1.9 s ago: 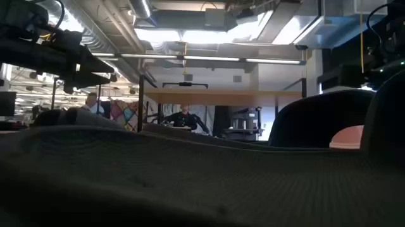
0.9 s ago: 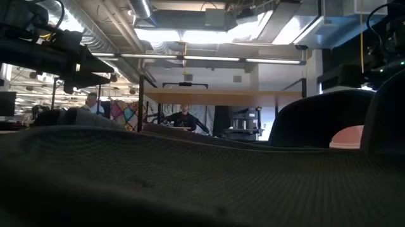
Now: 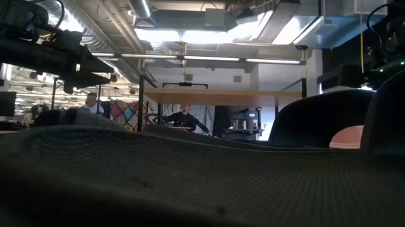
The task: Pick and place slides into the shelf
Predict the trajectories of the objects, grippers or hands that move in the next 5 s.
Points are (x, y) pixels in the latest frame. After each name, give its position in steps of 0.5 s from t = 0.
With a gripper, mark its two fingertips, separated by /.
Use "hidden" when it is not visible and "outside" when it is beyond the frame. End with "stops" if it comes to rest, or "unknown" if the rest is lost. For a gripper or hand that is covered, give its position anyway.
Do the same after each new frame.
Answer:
robot's right gripper: (352, 84)/(371, 86) (352, 84)/(371, 86) (352, 84)/(371, 86) (352, 84)/(371, 86) (352, 84)/(371, 86) (330, 66)/(342, 70) (325, 25)/(334, 26) (330, 39)/(329, 41) (333, 56)/(322, 60) (354, 65)/(337, 70) (394, 98)/(372, 97)

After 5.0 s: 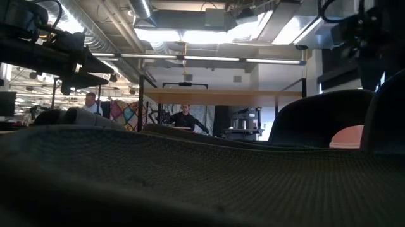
pink slide sandal: hidden hidden hidden hidden hidden hidden hidden (265, 9) (251, 49) (269, 67) (272, 81)
robot's right gripper: (394, 98)/(372, 97) (402, 139)/(380, 128) (384, 142)/(369, 129) (395, 144)/(382, 135) (399, 142)/(398, 141) (400, 106)/(399, 105) (313, 21)/(313, 21) (262, 11)/(263, 11) (250, 52)/(250, 51) (265, 70)/(265, 70) (265, 86)/(265, 85)

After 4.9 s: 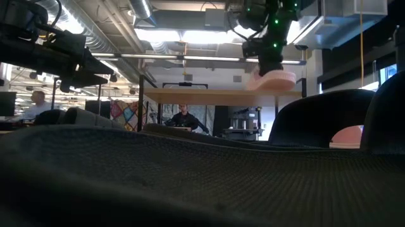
pink slide sandal: (349, 137) (349, 137) (349, 137) (349, 137) (349, 137) (349, 137) (349, 137) (349, 137) (349, 136) (348, 134) (340, 120)
robot's right gripper: (264, 84)/(264, 83) (266, 89)/(266, 86) (266, 90)/(266, 85) (264, 88)/(264, 81) (271, 64)/(271, 64) (288, 45)/(280, 51) (319, 74)/(306, 76) (341, 124)/(327, 118) (338, 130)/(325, 123) (336, 139)/(324, 131) (330, 131)/(330, 130)

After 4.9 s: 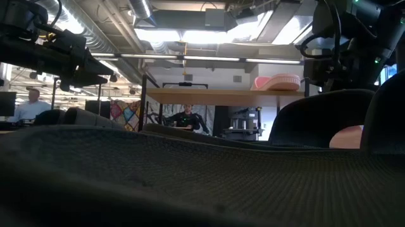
pink slide sandal: (347, 133) (312, 69) (278, 35) (246, 47) (233, 63) (237, 77) (241, 81) (244, 81) stops
robot's right gripper: (329, 134)/(328, 133) (333, 87)/(332, 87) (252, 9)/(252, 9) (234, 49)/(234, 49) (232, 65)/(233, 65) (234, 79)/(234, 79) (238, 83)/(238, 82) (241, 86)/(242, 84) (241, 88)/(242, 82) (247, 84)/(248, 77) (242, 41)/(244, 46)

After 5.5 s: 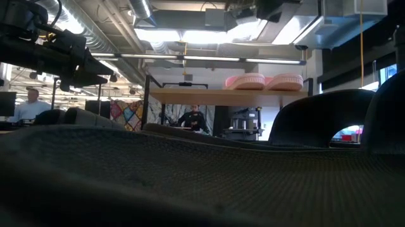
black slide sandal: (228, 173) (228, 173) (228, 173) (228, 173) (228, 173) (228, 173) (228, 173) (222, 171) (219, 169) (220, 170) hidden
robot's left gripper: (108, 81)/(113, 74) (108, 81)/(113, 74) (109, 82)/(114, 73) (109, 82)/(114, 73) (109, 82)/(114, 73) (109, 82)/(114, 72) (109, 82)/(114, 72) (109, 83)/(114, 72) (109, 83)/(114, 72) (110, 80)/(114, 69) (113, 38)/(111, 27)
robot's right gripper: outside/(266, 11) outside outside outside outside outside outside outside outside outside outside

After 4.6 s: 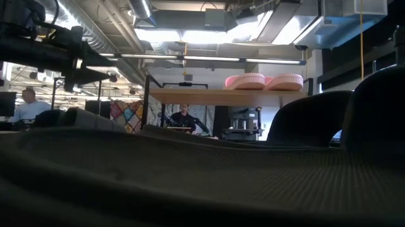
robot's left gripper: (111, 75)/(115, 64) (112, 32)/(110, 22) outside (136, 2)/(133, 7) outside outside outside outside outside outside outside

